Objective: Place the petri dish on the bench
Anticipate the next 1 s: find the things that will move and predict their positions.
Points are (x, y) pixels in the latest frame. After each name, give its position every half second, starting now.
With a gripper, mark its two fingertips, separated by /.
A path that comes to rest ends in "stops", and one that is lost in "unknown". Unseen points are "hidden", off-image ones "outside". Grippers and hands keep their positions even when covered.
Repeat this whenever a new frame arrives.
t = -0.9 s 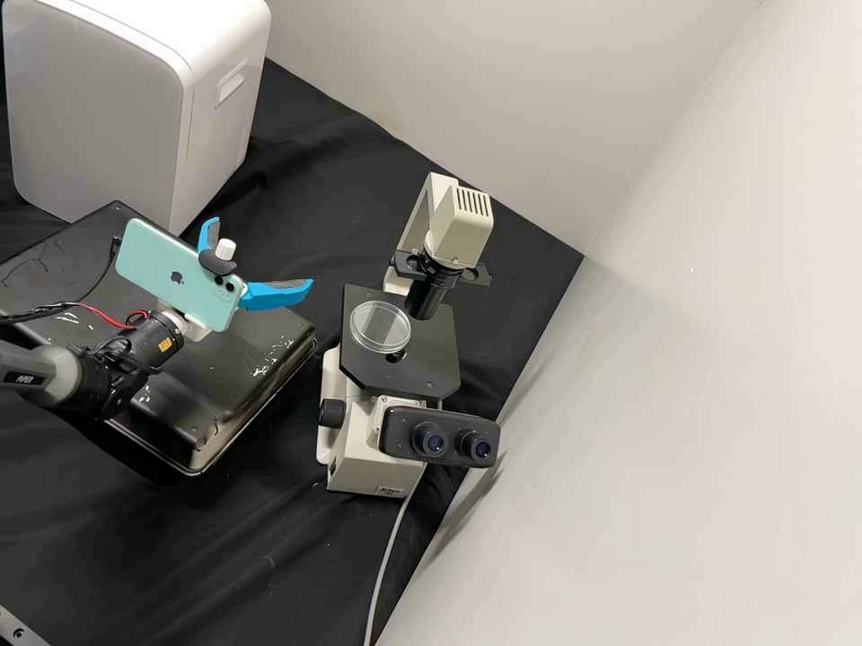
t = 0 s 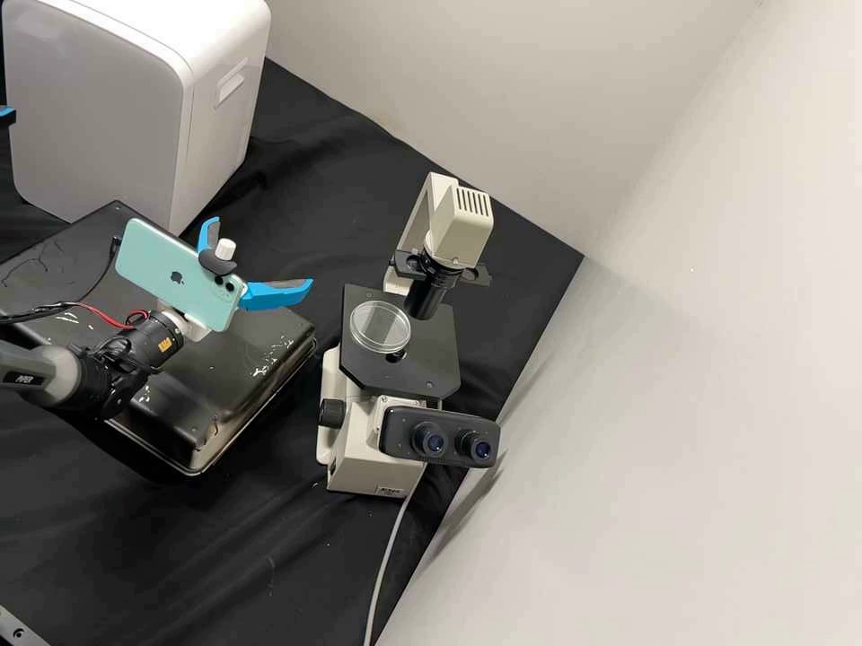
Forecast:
left gripper: (15, 114)/(0, 114) (23, 146)/(0, 146) outside

